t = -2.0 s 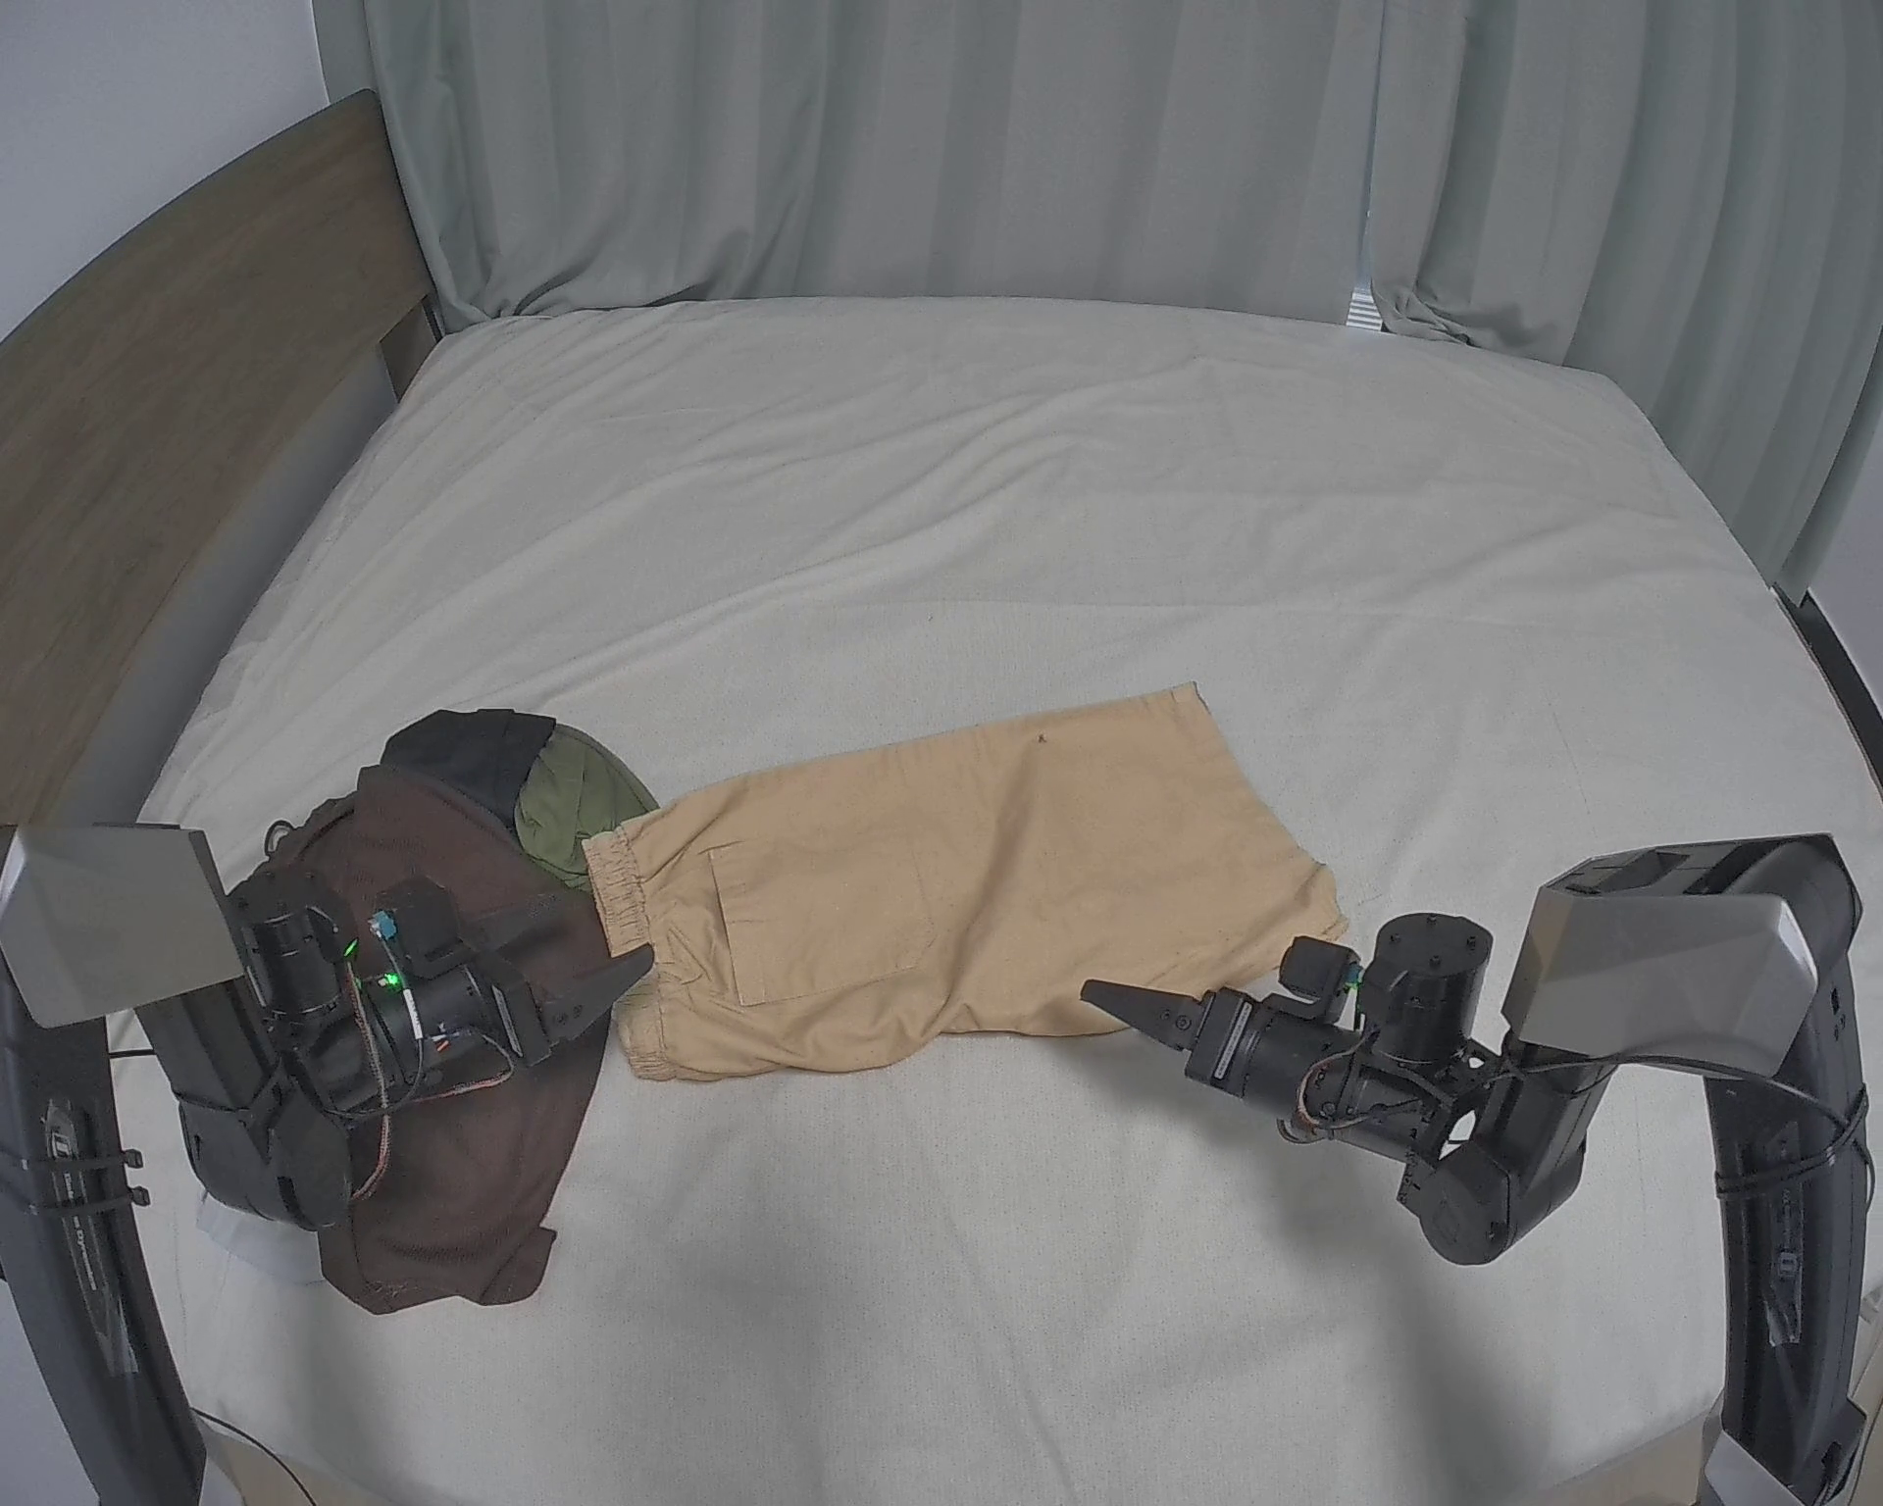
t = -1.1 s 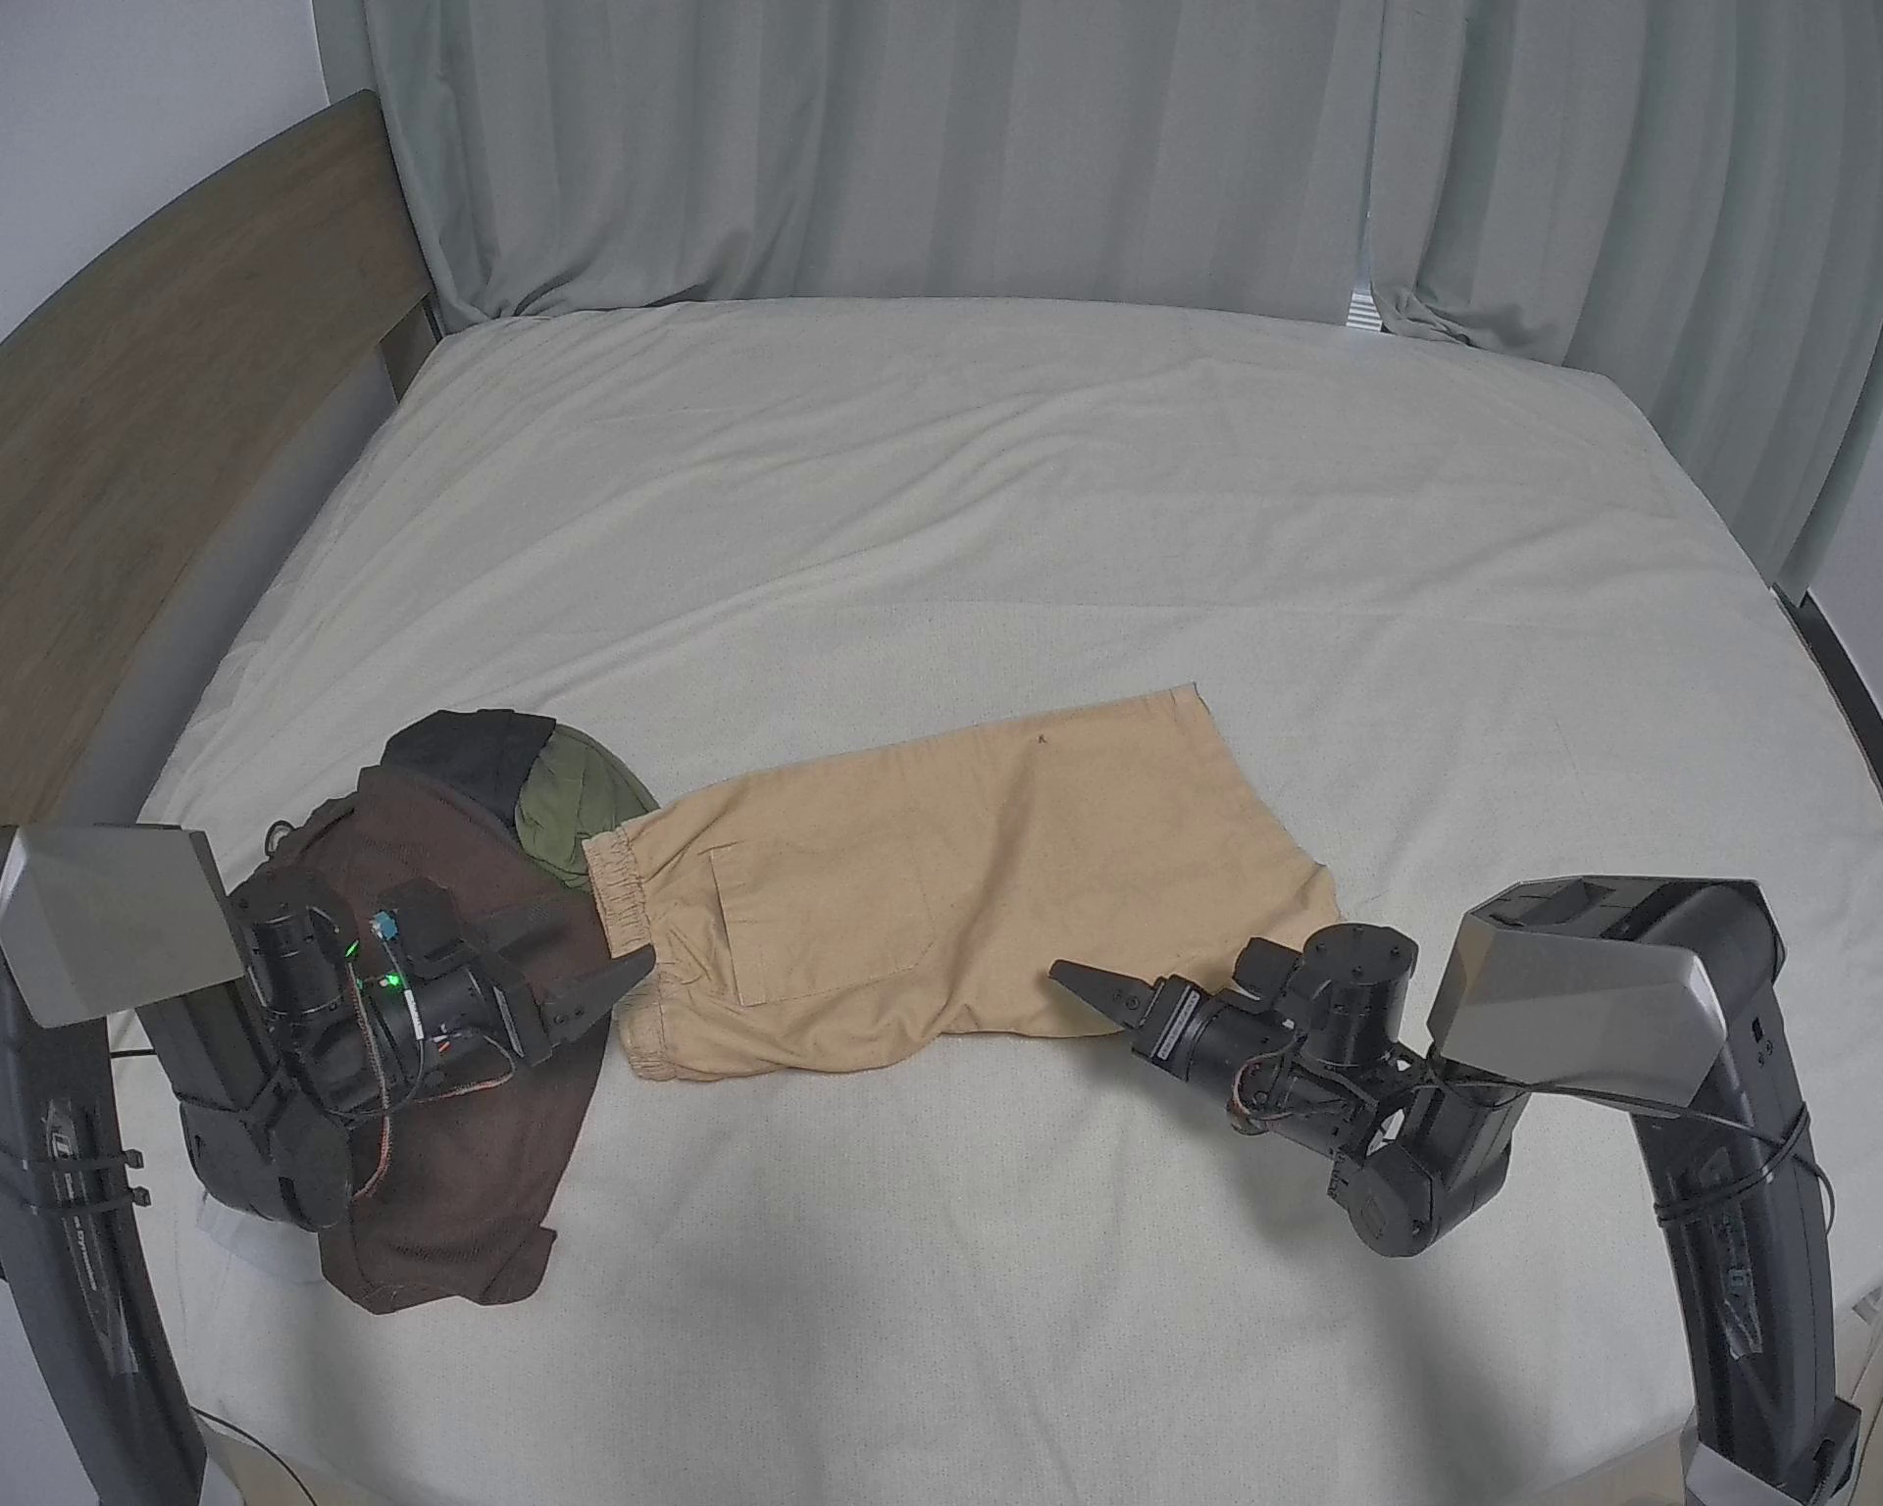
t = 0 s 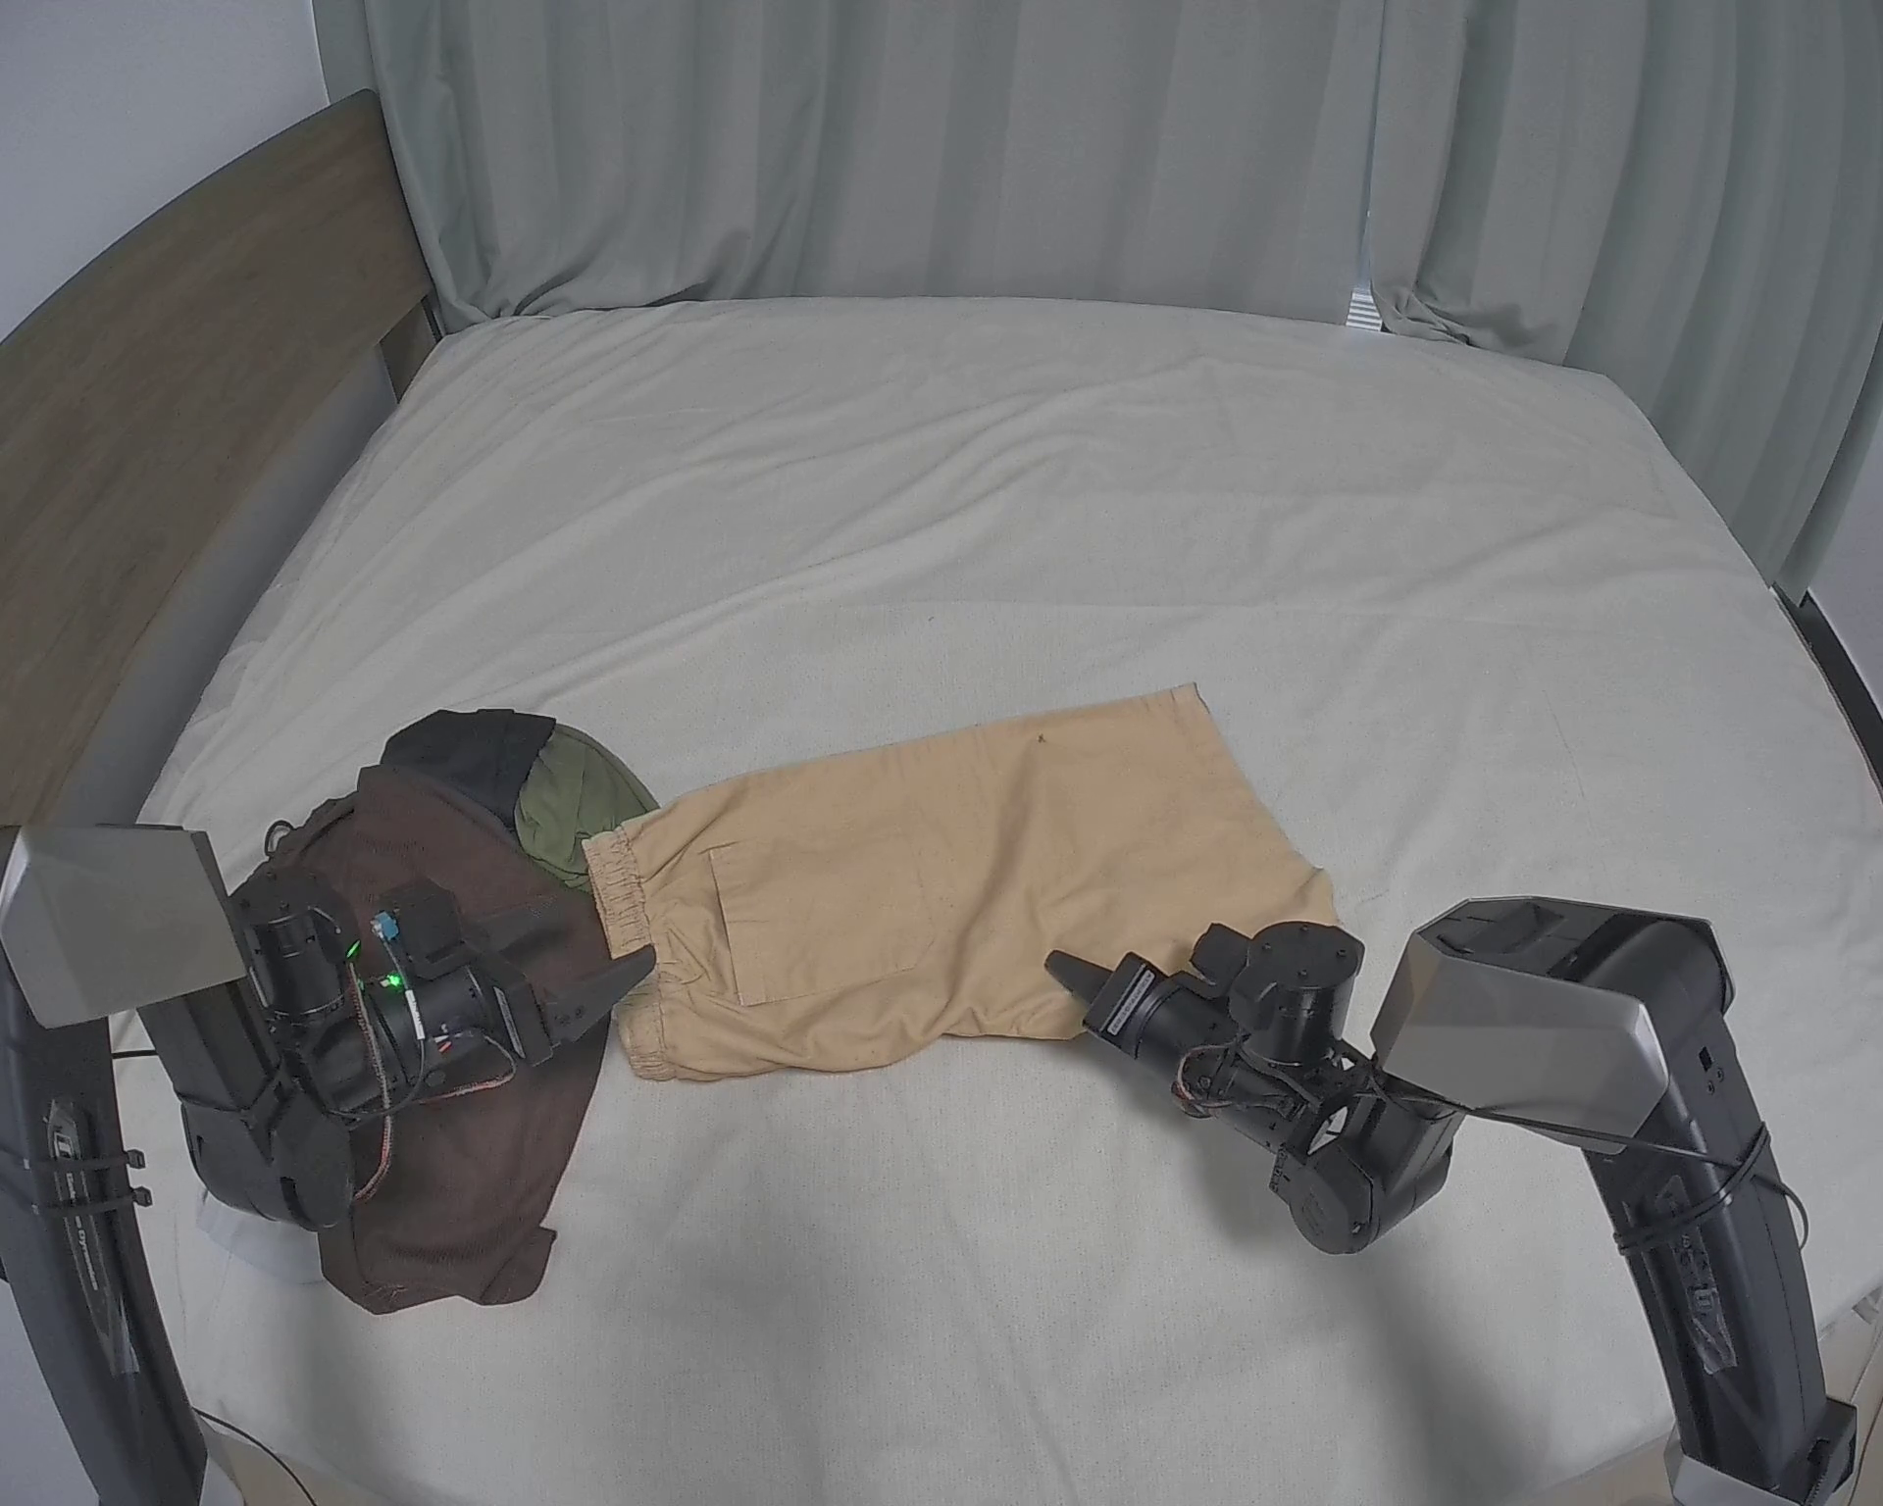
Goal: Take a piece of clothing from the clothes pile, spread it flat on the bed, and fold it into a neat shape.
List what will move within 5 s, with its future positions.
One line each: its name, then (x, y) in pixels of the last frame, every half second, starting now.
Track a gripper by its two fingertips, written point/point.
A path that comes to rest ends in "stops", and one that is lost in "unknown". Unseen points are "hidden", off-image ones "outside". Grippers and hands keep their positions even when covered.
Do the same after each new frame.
tan shorts: (968, 891) (980, 906) (1022, 963) (1067, 1033) (1089, 1059) stops
robot's left gripper: (557, 899)/(644, 951) (556, 900)/(643, 950) (551, 896)/(637, 945) (556, 906)/(640, 951) (562, 917)/(644, 963) (564, 918)/(648, 965) (565, 918)/(649, 965) (573, 923)/(653, 976) (581, 932)/(658, 989) (613, 1009)/(685, 1043) (658, 1087)/(733, 1117)
robot's right gripper: (1057, 950)/(1067, 957) (1082, 973)/(1086, 976) (1129, 1039)/(1134, 1042) (1195, 1131)/(1200, 1133) (1210, 1163)/(1215, 1164) (1147, 1231)/(1245, 1246) (1093, 1260)/(1196, 1231) (1158, 1152)/(1231, 1103) (1213, 1075)/(1277, 1029) stops

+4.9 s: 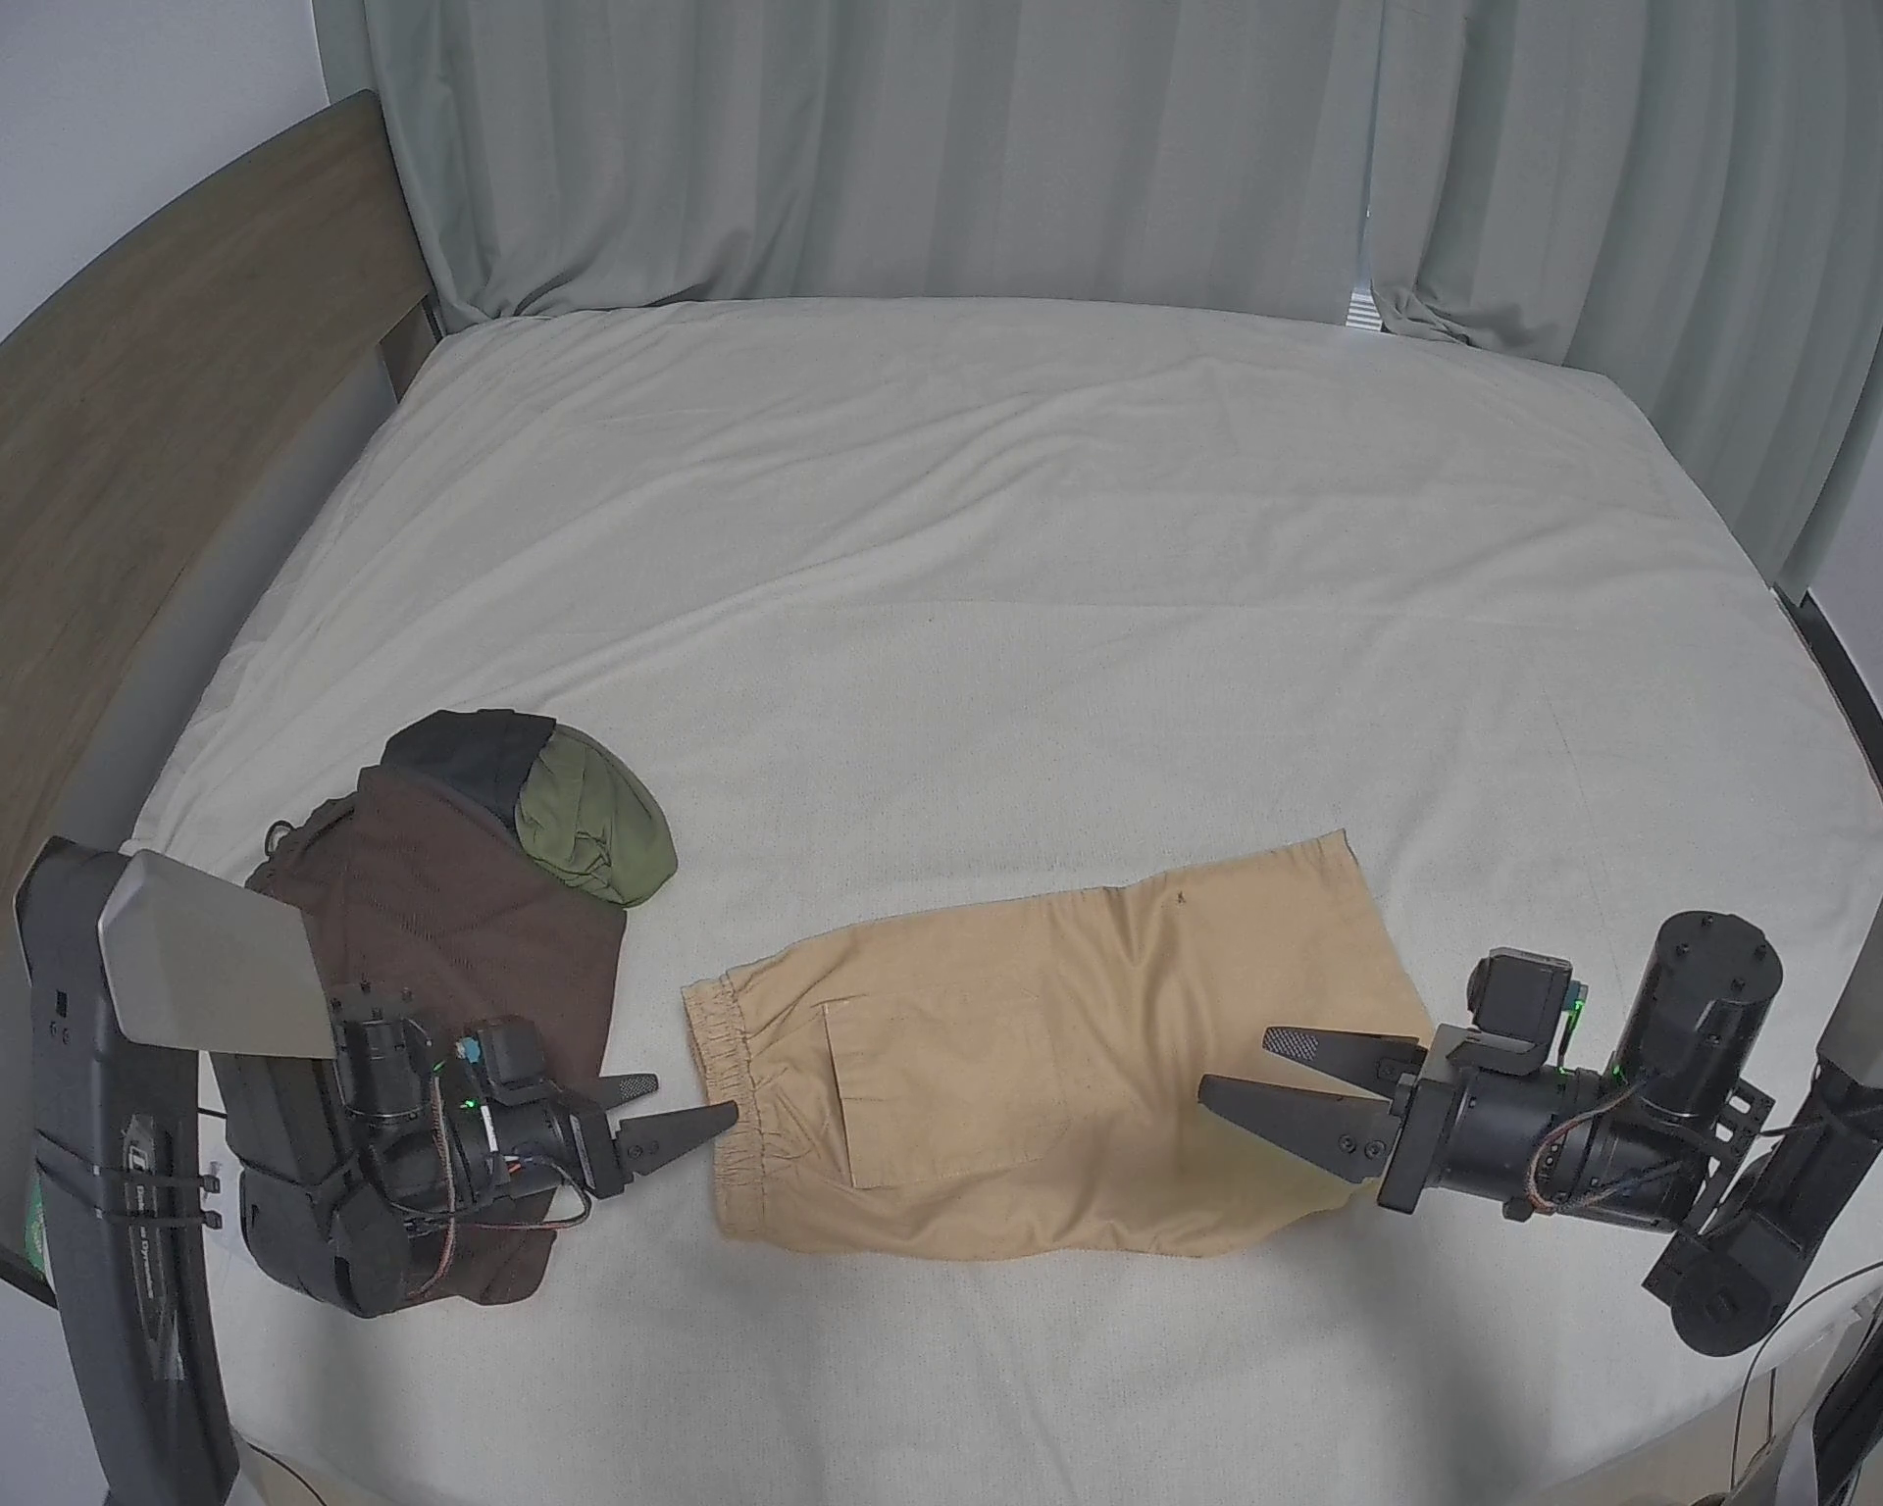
tan shorts: (1089, 1059) (1089, 1059) (1089, 1059) (1089, 1059) (1087, 1059) (1070, 1057) (1018, 1051) (957, 1055) (897, 1061) (886, 1067) (913, 1068)
robot's left gripper: (651, 1076)/(727, 1106) (698, 1131)/(775, 1164) (746, 1139)/(826, 1145) (762, 1129)/(840, 1124) (793, 1131)/(804, 1130) (773, 1104)/(782, 1104) (712, 1058)/(721, 1058) (639, 1041)/(646, 1040) (582, 1039)/(587, 1038) (569, 1030)/(573, 1029) (656, 1029)/(663, 1030)
robot's right gripper: (1209, 1077)/(1274, 1028) (1206, 1082)/(1271, 1032) (1203, 1087)/(1268, 1037) (1199, 1093)/(1266, 1041) (1199, 1098)/(1266, 1046) (1192, 1113)/(1261, 1064) (1174, 1150)/(1248, 1099) (1166, 1170)/(1241, 1117) stops

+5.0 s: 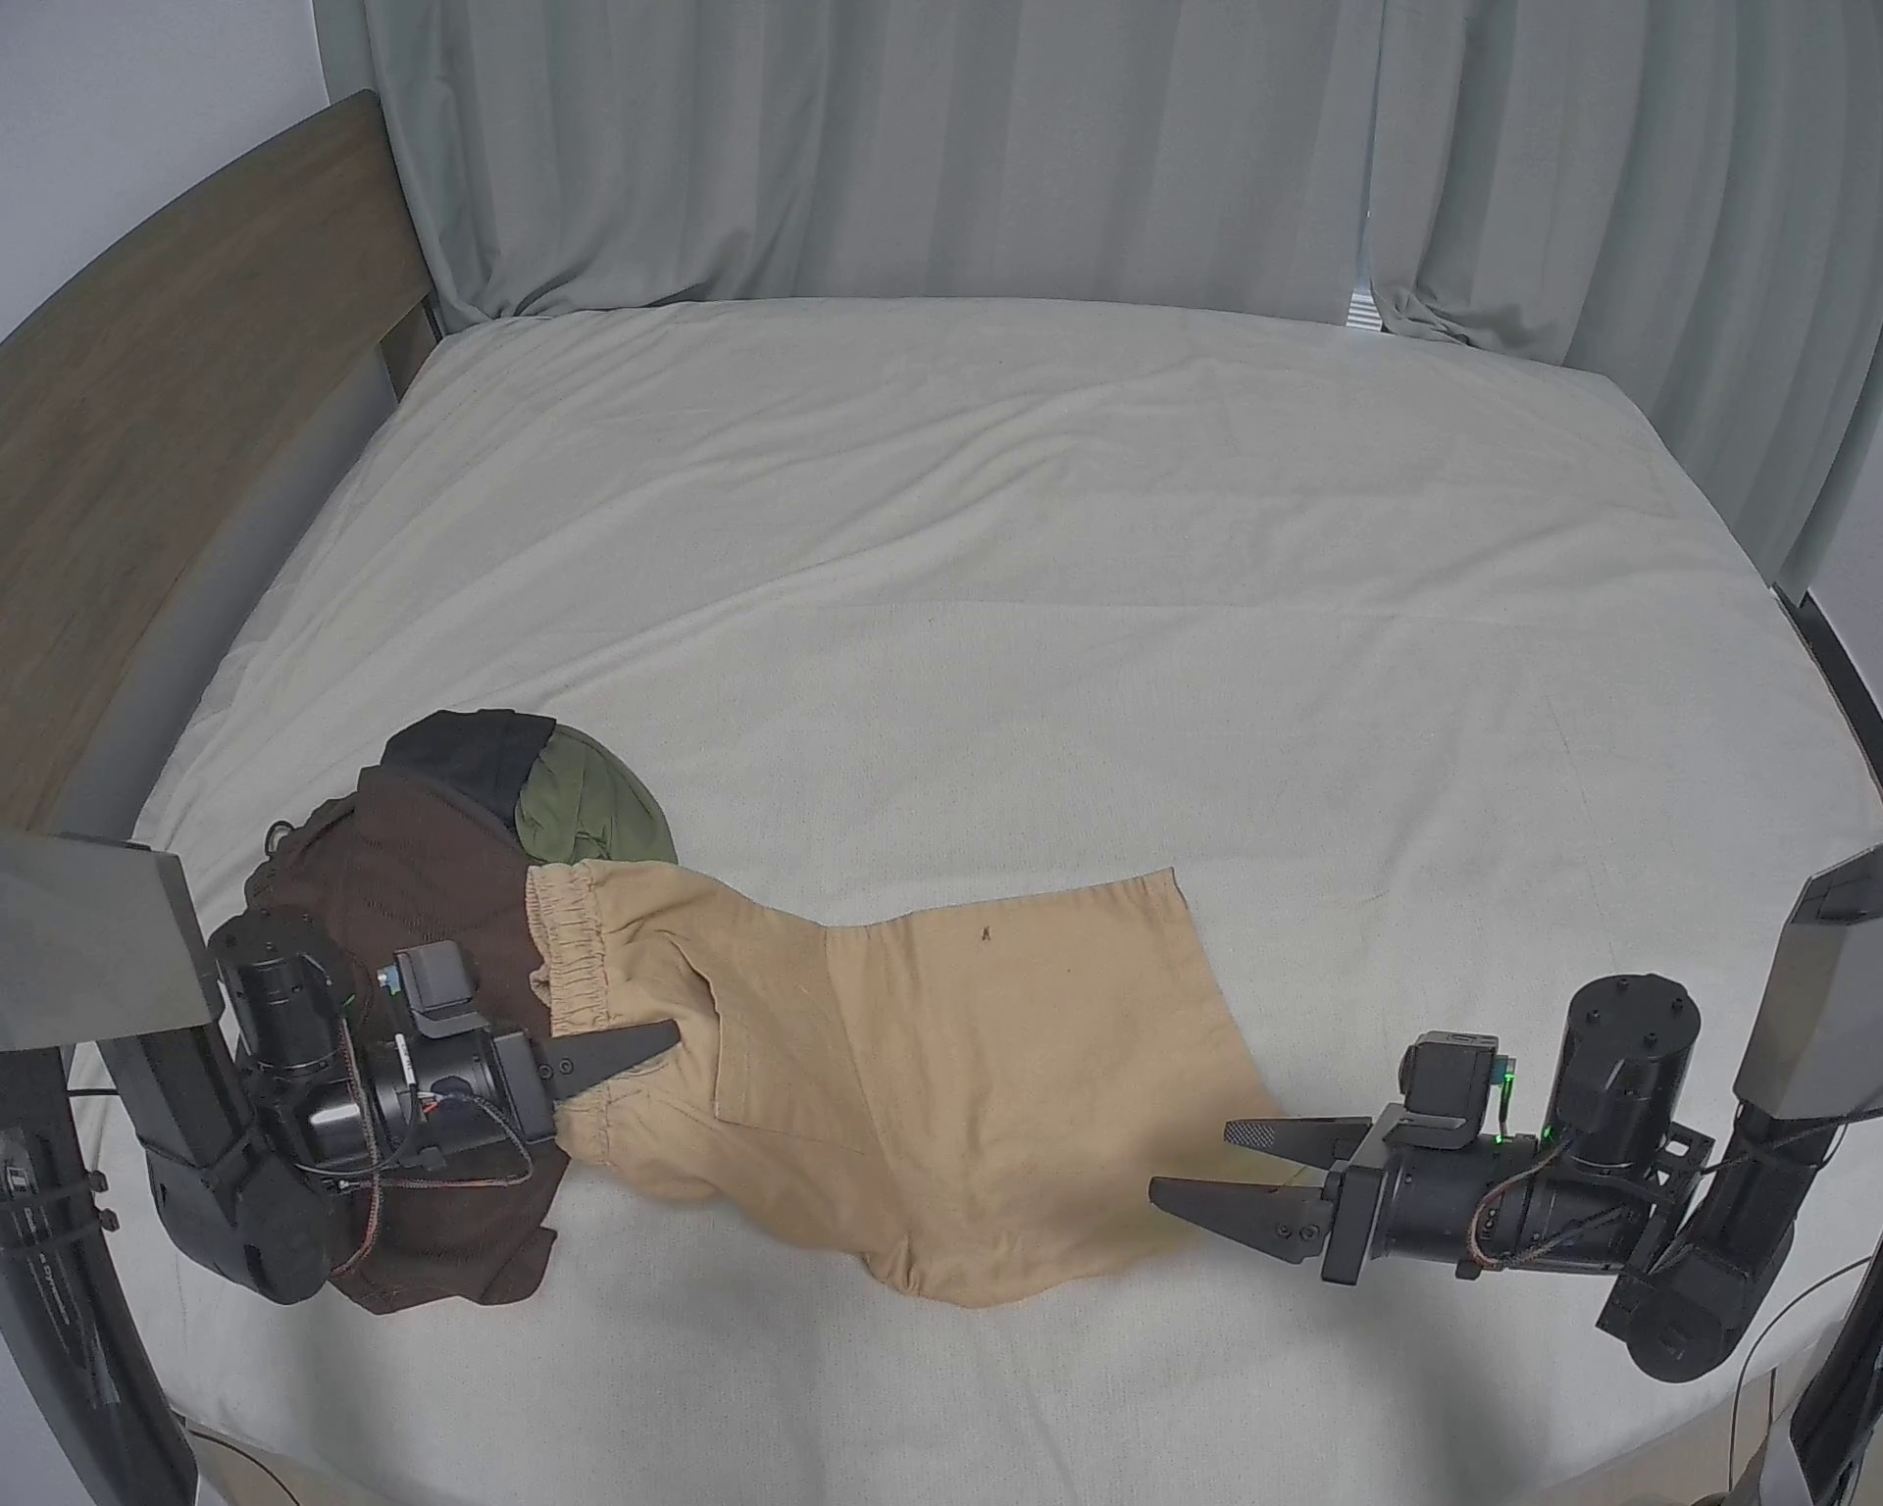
tan shorts: (915, 1068) (947, 1068) (978, 1068) (1003, 1068) (1022, 1068) (1041, 1068) (1058, 1070) (1067, 1075) (1071, 1080) stops
robot's left gripper: (663, 1028)/(670, 1029) (728, 1025)/(736, 1027) (782, 1019)/(790, 1021) (850, 1020)/(858, 1021) (912, 998)/(921, 998) (958, 970)/(968, 970) (1034, 967)/(1044, 966) (1079, 1015)/(1089, 1015) (1107, 1029)/(1117, 1028) (1075, 1023)/(1150, 1017) (974, 1007)/(1055, 1010)
robot's right gripper: (1157, 1179)/(1232, 1122) (1163, 1170)/(1238, 1113) (1166, 1168)/(1240, 1112) (1182, 1147)/(1256, 1095) (1211, 1102)/(1282, 1052) (1234, 1071)/(1303, 1026) (1257, 1032)/(1325, 996) (1260, 1022)/(1328, 987) (1262, 1017)/(1330, 983) (1263, 1010)/(1331, 977) (1254, 1026)/(1323, 990)

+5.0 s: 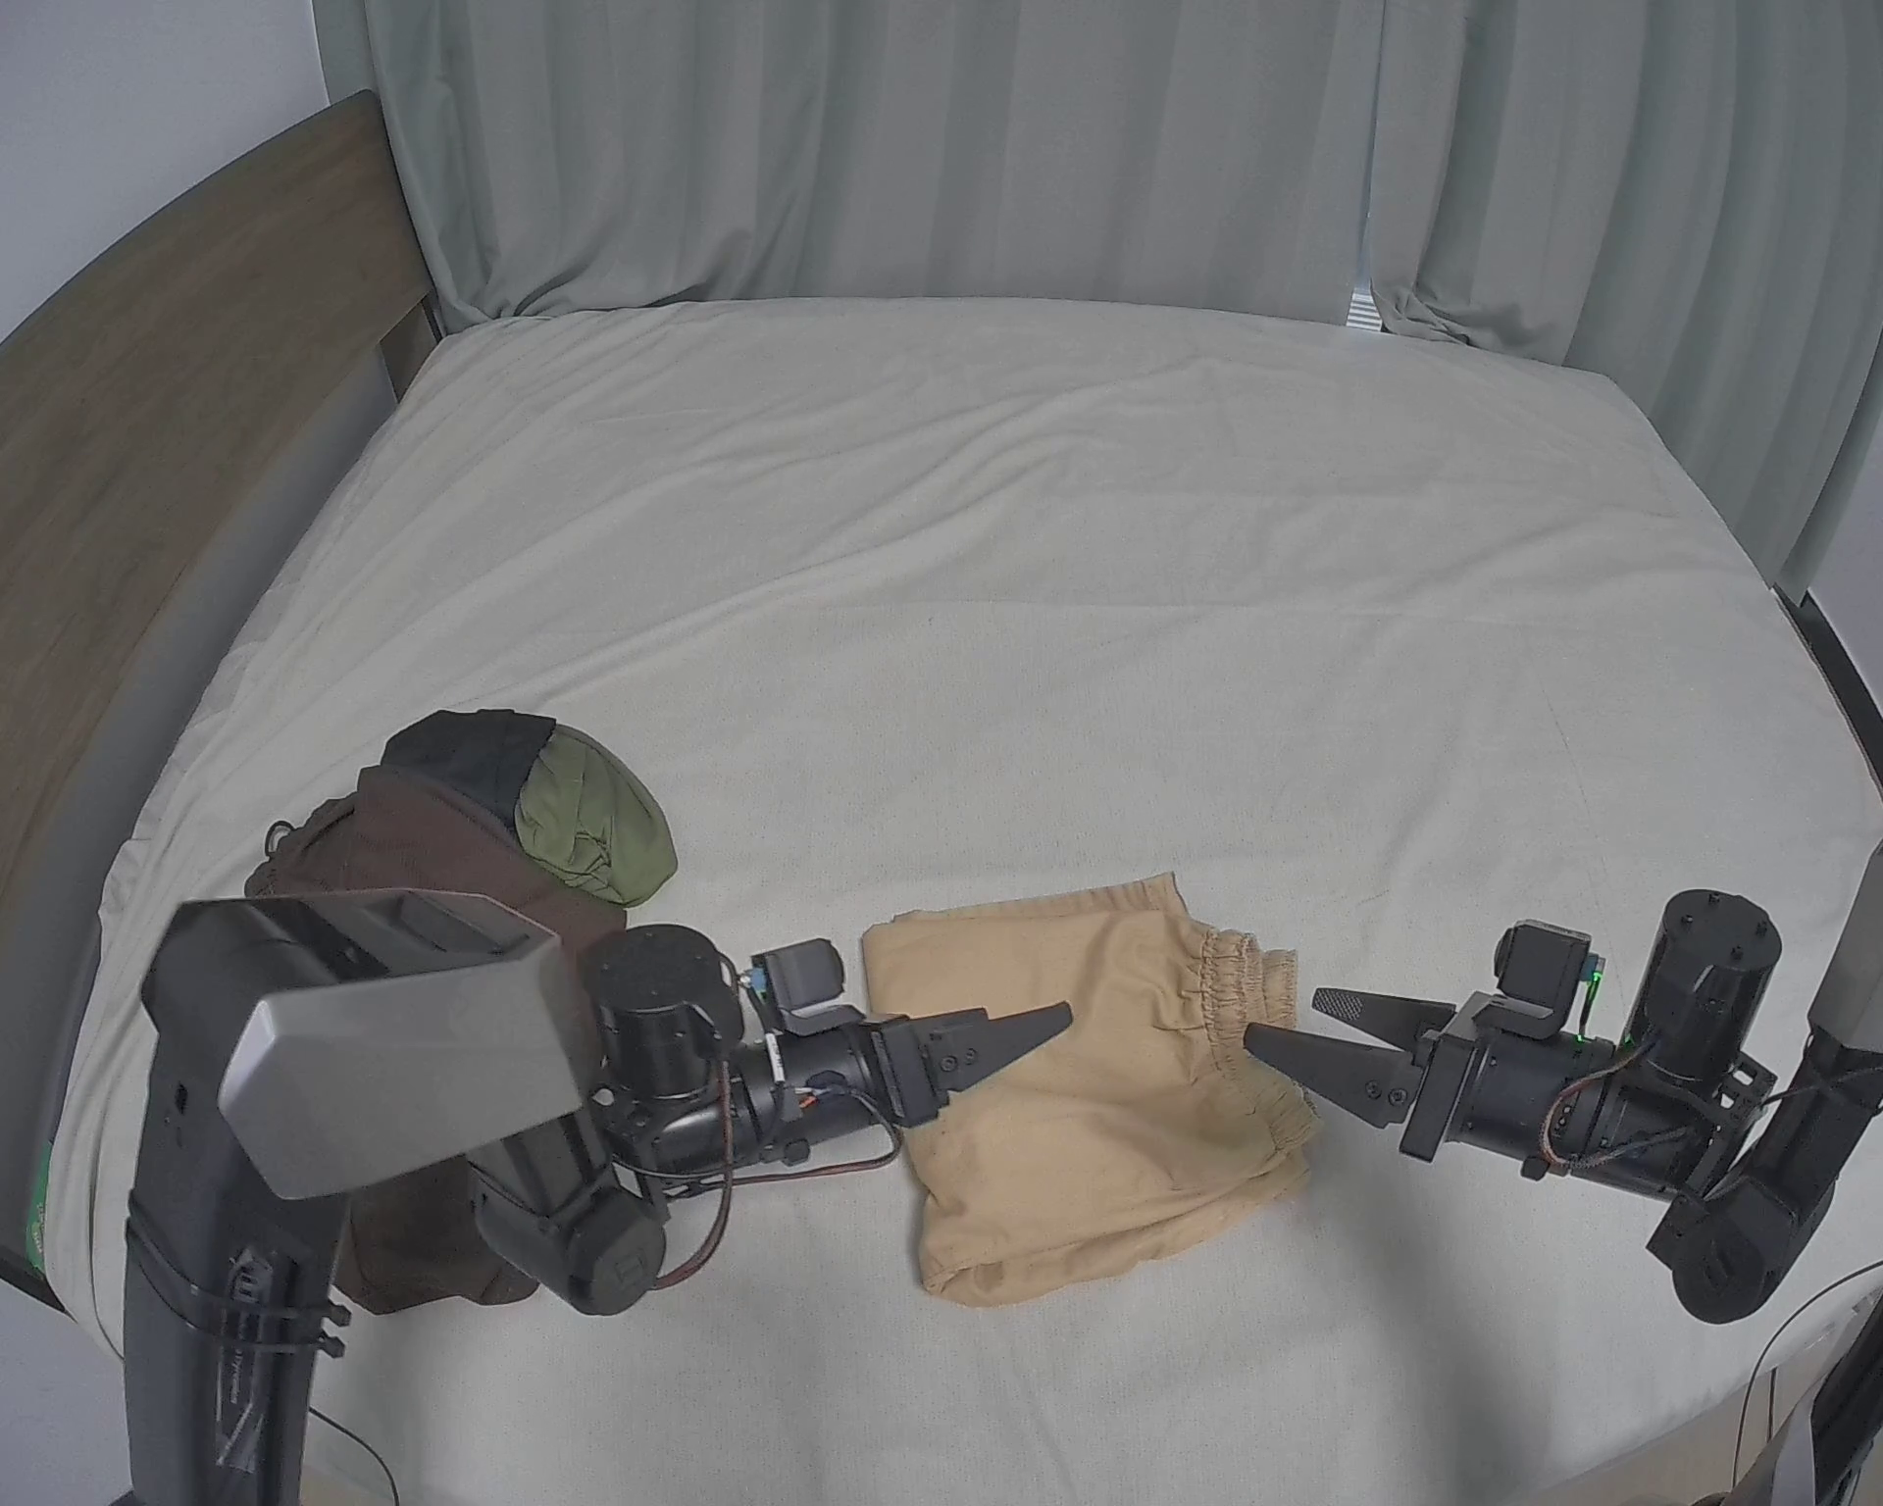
tan shorts: (1080, 1085) (1080, 1085) (1080, 1085) (1080, 1085) (1080, 1085) (1080, 1085) (1080, 1085) (1078, 1085) (1068, 1080) (1053, 1071) (1037, 1015)
robot's left gripper: (987, 1013)/(1068, 1015) (752, 917)/(828, 948) (557, 811)/(625, 881) (437, 750)/(514, 868) (431, 758)/(509, 901) (439, 781)/(516, 924) (455, 790)/(529, 950) (453, 790)/(528, 949) (456, 791)/(530, 952) (471, 848)/(545, 1002) (472, 859)/(545, 1012)
robot's right gripper: (1255, 1025)/(1323, 989) (1238, 1048)/(1308, 1008) (1231, 1075)/(1302, 1033) (1235, 1122)/(1317, 1093) (1244, 1153)/(1329, 1139) (1225, 1172)/(1308, 1174) (1162, 1118)/(1245, 1148) (1158, 1133)/(1209, 1151) (1160, 1143)/(1170, 1146) (1125, 1076)/(1134, 1079) (1099, 1011)/(1108, 1014)

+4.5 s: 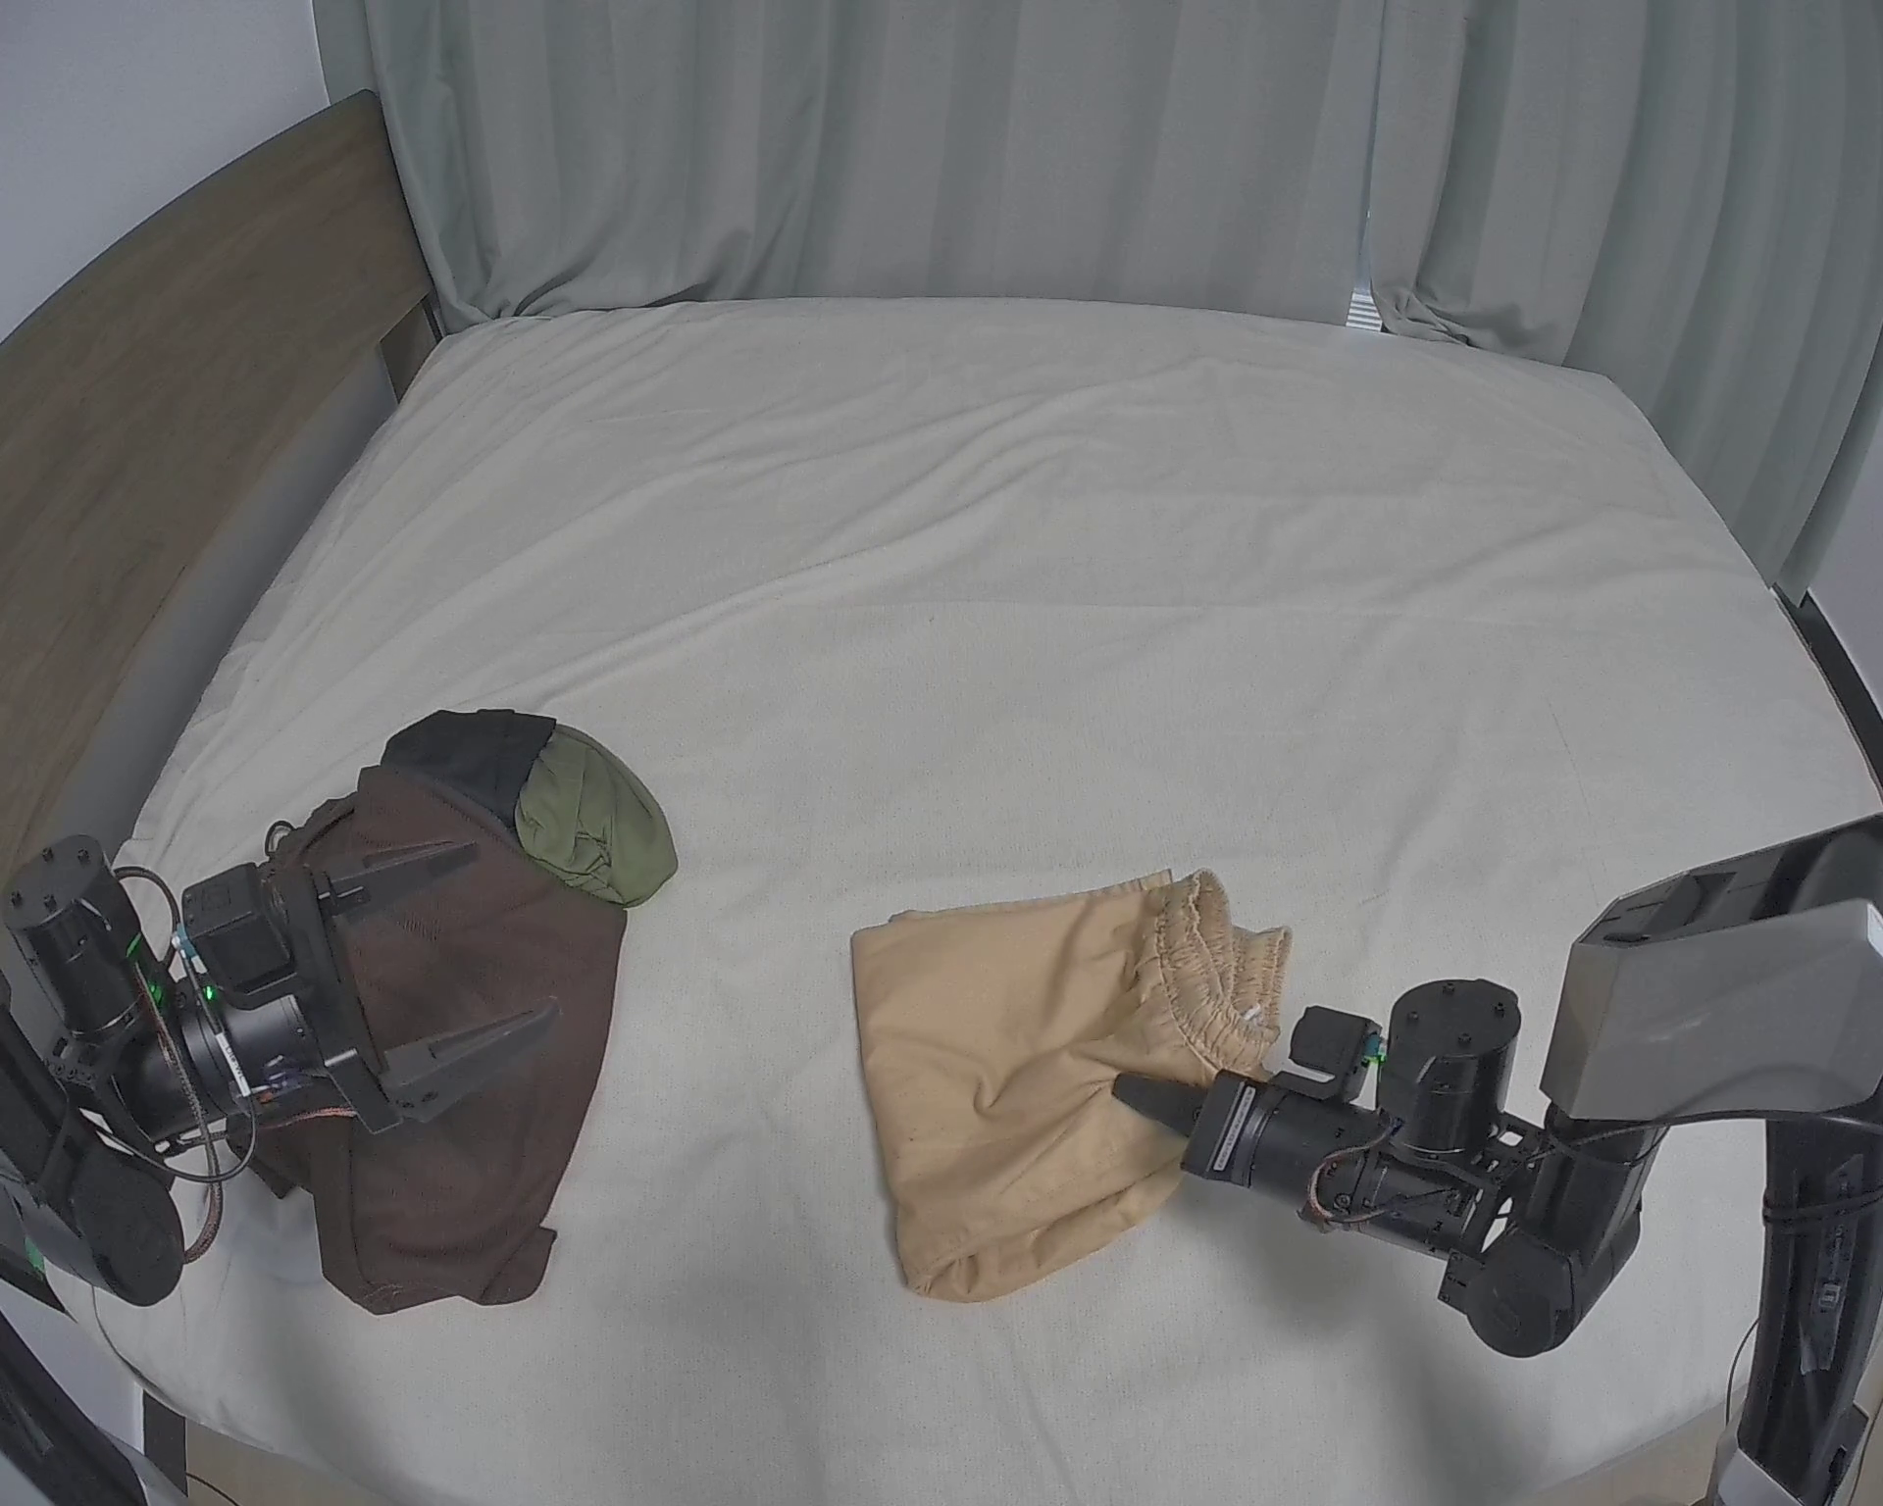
tan shorts: (1053, 1071) (1037, 1015) (1020, 959) (1007, 898) (1012, 816) (1012, 743) (1009, 718) (1019, 741) (1024, 785) (1029, 829) (1033, 865)
robot's left gripper: (471, 848)/(545, 1002) (472, 859)/(545, 1012) (472, 859)/(545, 1011) (473, 860)/(546, 1013) (473, 866)/(546, 1019) (478, 878)/(549, 1031) stops
robot's right gripper: (1125, 1076)/(1134, 1079) (1099, 1011)/(1108, 1014) (1093, 920)/(1102, 924) (1067, 814)/(1074, 818) (1071, 709)/(1077, 715) (1068, 650)/(1074, 656) (1065, 620)/(1071, 627) (1070, 685)/(1076, 691) (1084, 834)/(1090, 838) (1075, 874)/(1102, 894) (1056, 973)/(1123, 1010)

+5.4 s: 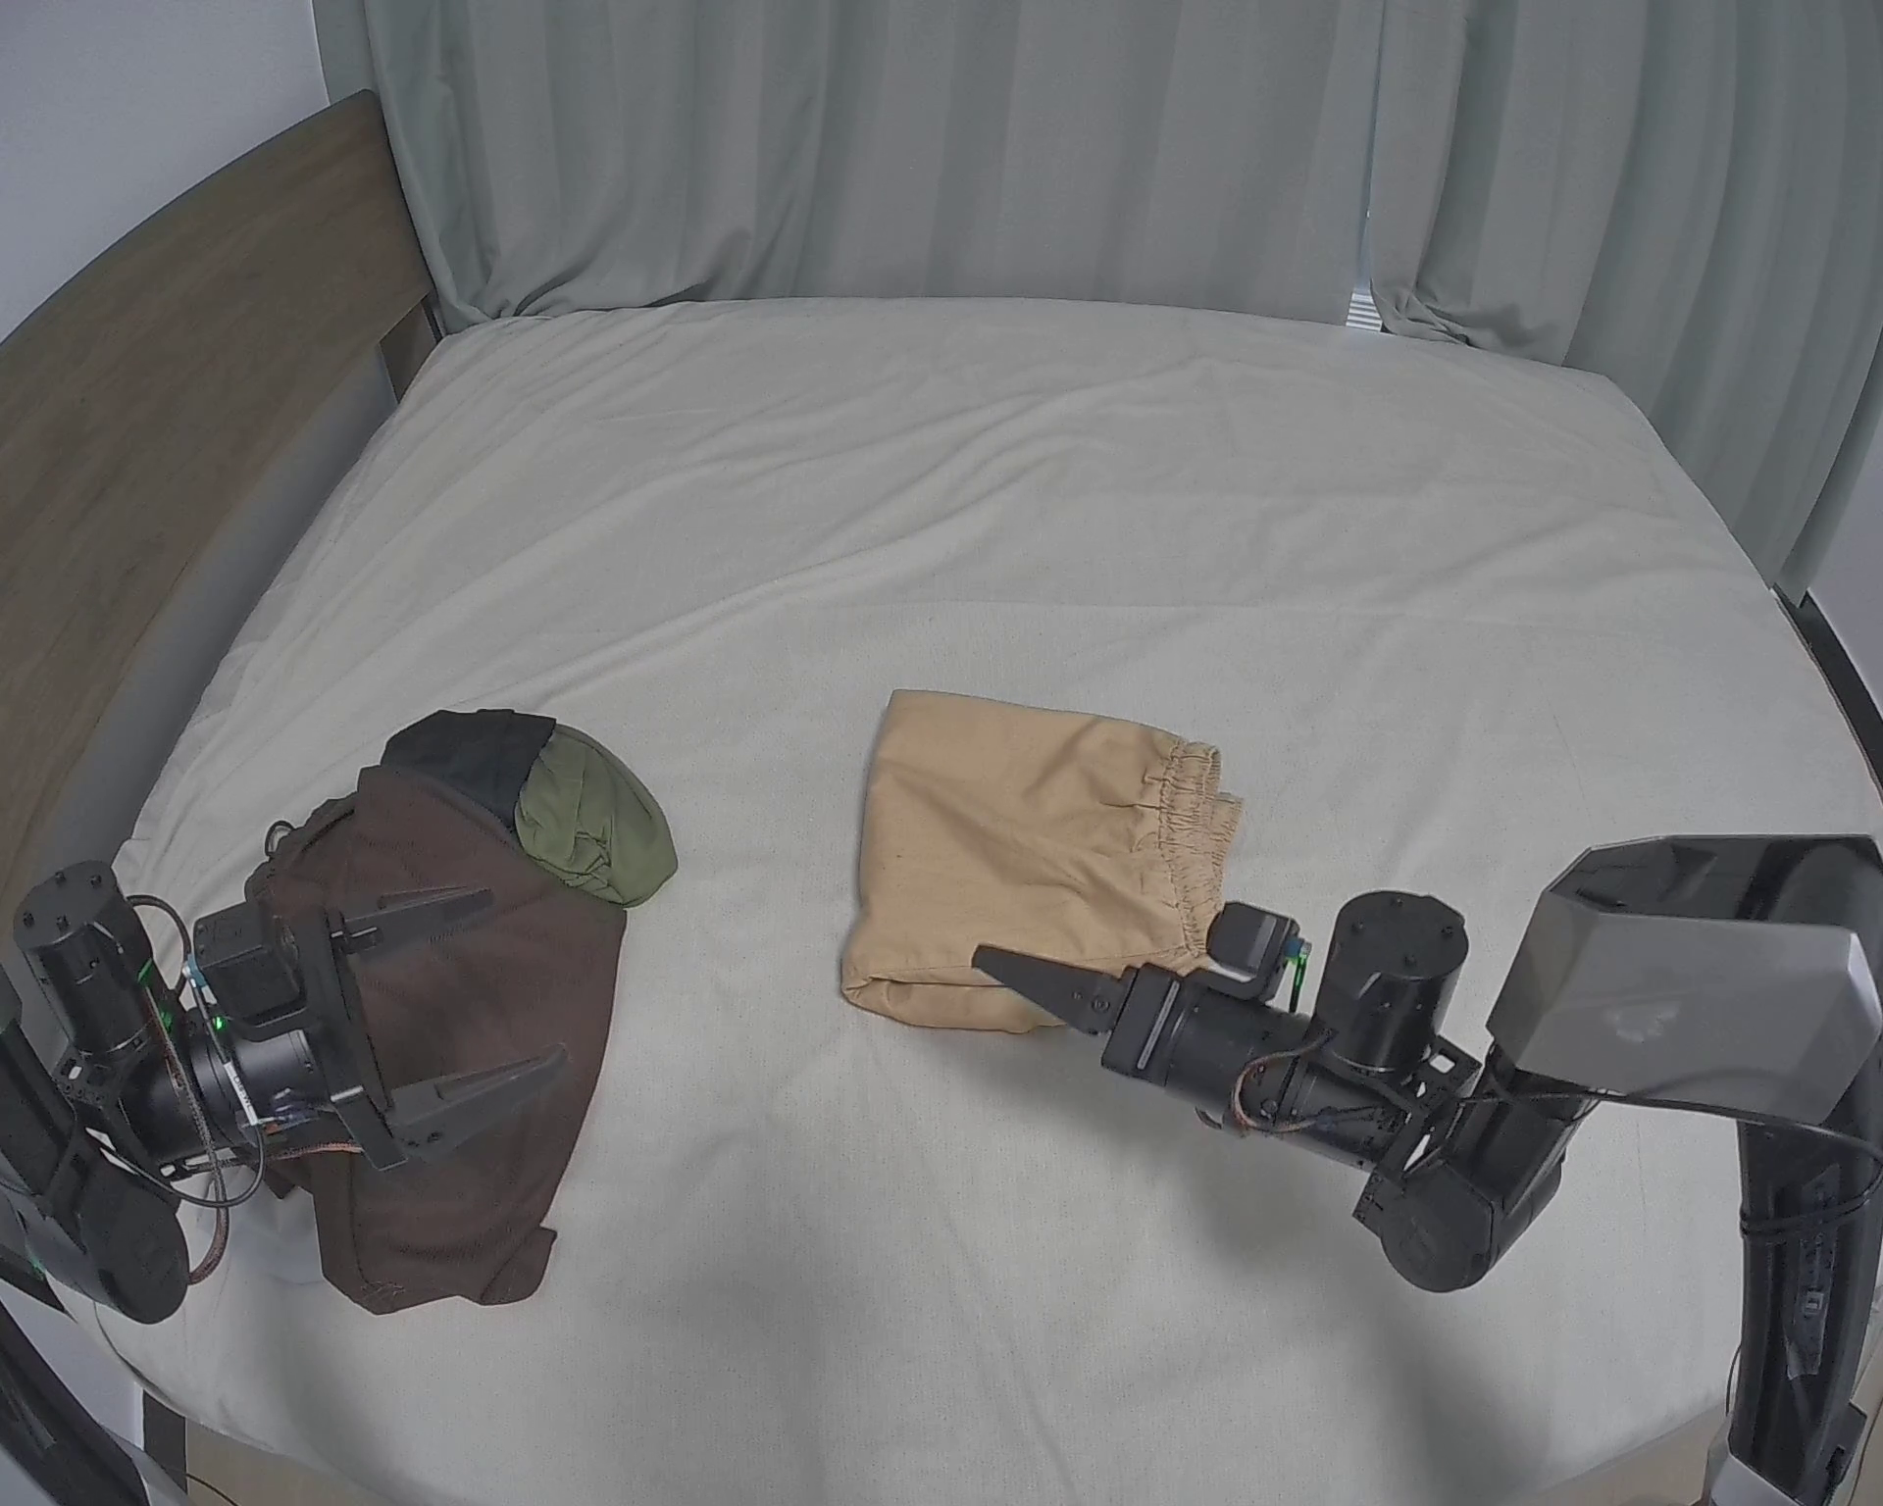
robot's left gripper: (486, 894)/(554, 1049) (490, 900)/(556, 1056) (493, 908)/(559, 1062) (501, 907)/(564, 1064) (598, 975)/(632, 1168) (638, 1172)/(632, 1415) (583, 1266)/outside (347, 1258)/outside (210, 1296)/outside (145, 1275)/(289, 1425) (63, 1238)/(199, 1322)
robot's right gripper: (985, 946)/(1056, 976) (1044, 772)/(1100, 815) (1061, 841)/(1117, 880) (1092, 813)/(1147, 856) (1248, 699)/(1315, 732) (1566, 771)/(1653, 740) (1803, 976)/(1862, 898) (1875, 1172)/outside (1783, 1244)/(1873, 1173) stops

